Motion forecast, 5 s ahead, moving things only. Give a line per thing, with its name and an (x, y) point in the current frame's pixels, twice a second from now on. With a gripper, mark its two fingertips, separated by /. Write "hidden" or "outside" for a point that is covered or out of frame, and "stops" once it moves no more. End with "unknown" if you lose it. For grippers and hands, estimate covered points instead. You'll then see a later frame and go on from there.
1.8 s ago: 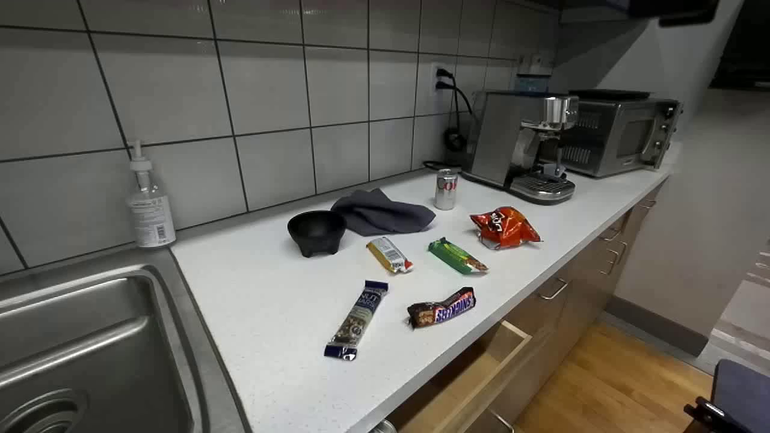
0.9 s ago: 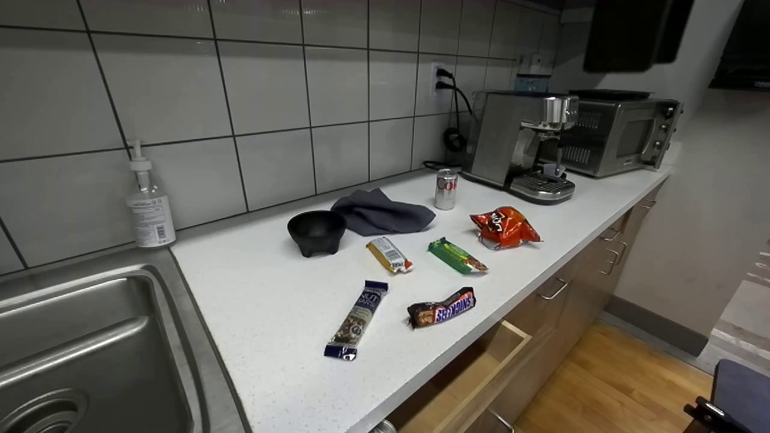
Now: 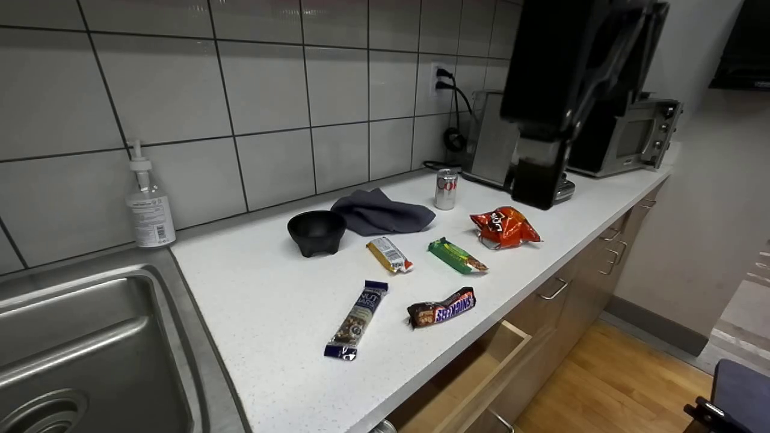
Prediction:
gripper: (575, 166)/(532, 199) (565, 218)/(522, 258) (553, 278)/(513, 326) (552, 293)/(512, 341) (552, 293)/(512, 341) (526, 294)/(484, 340) (503, 306)/(461, 347) (499, 331)/(459, 373) (491, 338)/(451, 376) (490, 345)/(449, 382) (483, 355)/(439, 389)

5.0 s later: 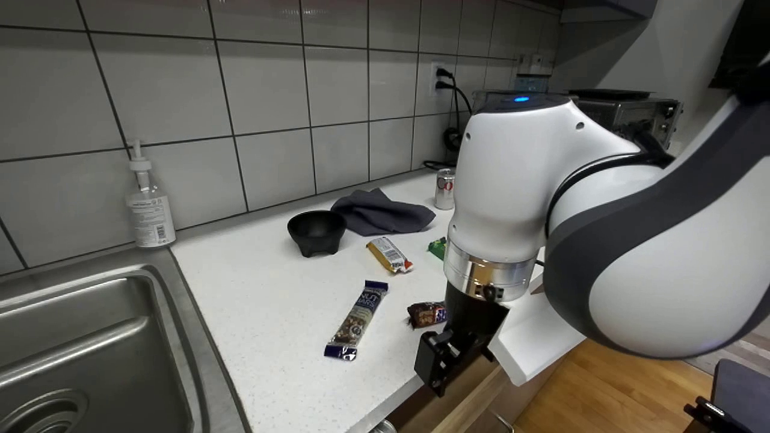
wooden drawer: (452, 385) (452, 385) (452, 385) (452, 385) (452, 385) (454, 386) (463, 389) (477, 393) (491, 396) (505, 401) (511, 404)
gripper: (483, 355)/(439, 389) (476, 366)/(431, 396) (470, 371)/(426, 400) (463, 373)/(426, 405) (461, 381)/(428, 417) (463, 390)/(431, 431) (481, 403)/outside (504, 419)/outside outside outside outside

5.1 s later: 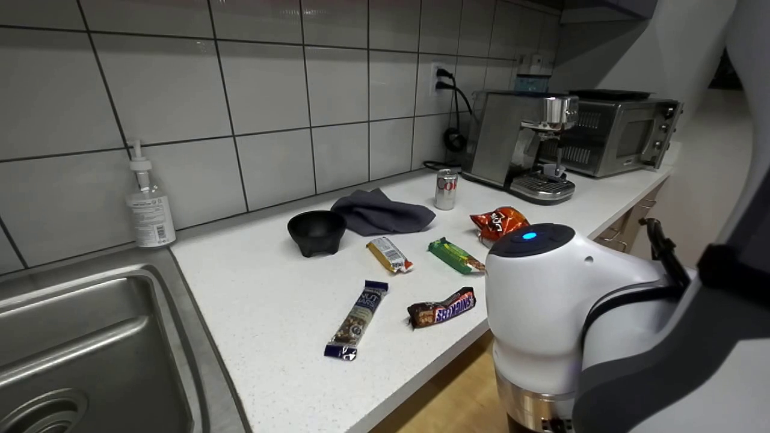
gripper: outside outside outside (504, 397)/outside (472, 365)/(426, 406) (456, 348)/(408, 383) (463, 336)/(412, 362) (473, 327)/(418, 342) (483, 319)/(435, 346) (476, 297)/(448, 333) (460, 295)/(453, 335)

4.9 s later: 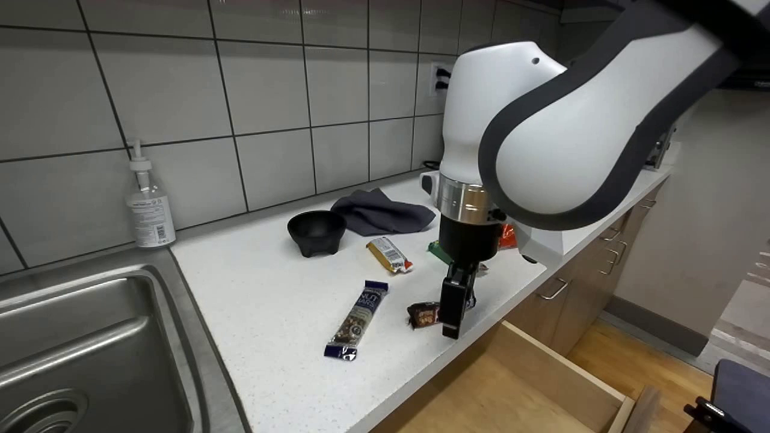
gripper: (462, 294)/(452, 334) (452, 293)/(455, 332) (444, 286)/(451, 322) (442, 284)/(451, 320) (443, 286)/(452, 321) (451, 285)/(442, 320) (459, 289)/(427, 320) (467, 292)/(422, 314) (463, 293)/(416, 310) stops

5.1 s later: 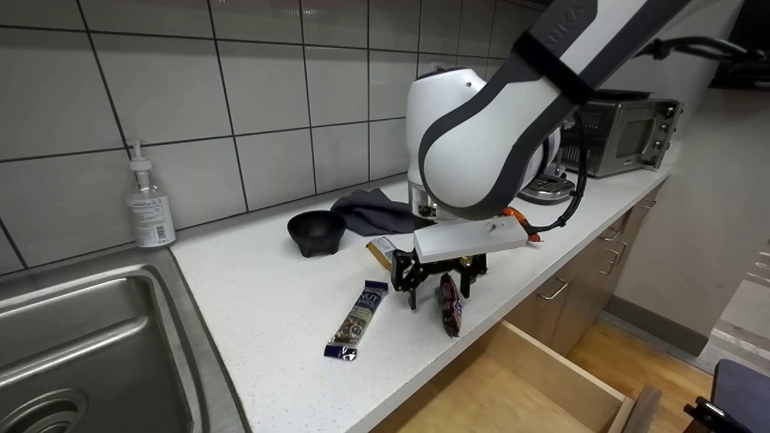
Snickers candy bar: (450, 306) (449, 306) (448, 306) (449, 307) (468, 311) (491, 325) (521, 351) (535, 373) (538, 392) (531, 403) (521, 411)
gripper: (462, 294)/(415, 306) (449, 302)/(424, 307) (440, 305)/(432, 306) (448, 305)/(439, 307) (463, 302)/(455, 303) (488, 318)/(479, 319) (516, 341)/(506, 343) (534, 366)/(524, 367) (536, 380)/(525, 380) (531, 390)/(519, 389) (544, 391)/(498, 388)

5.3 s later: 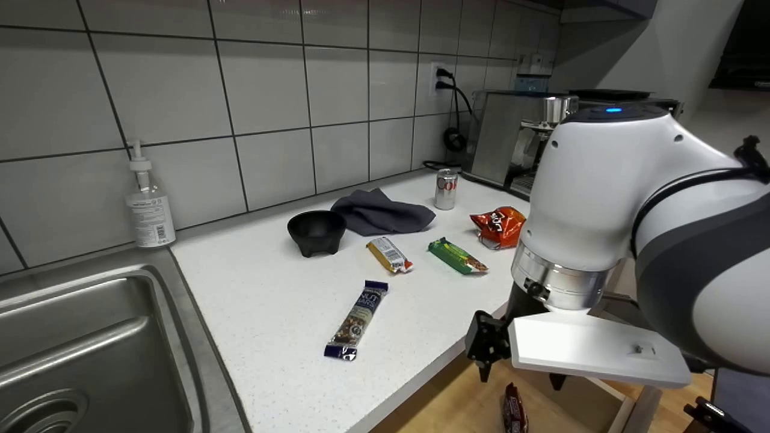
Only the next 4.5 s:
gripper: (550, 381)/(485, 377) (543, 370)/(479, 366) (537, 365)/(474, 361) (528, 357)/(466, 353) (503, 340)/(442, 340) (467, 313)/(408, 312) (437, 309)/(378, 307) (414, 308)/(356, 309) (383, 308)/(318, 314) (396, 311)/(338, 316)

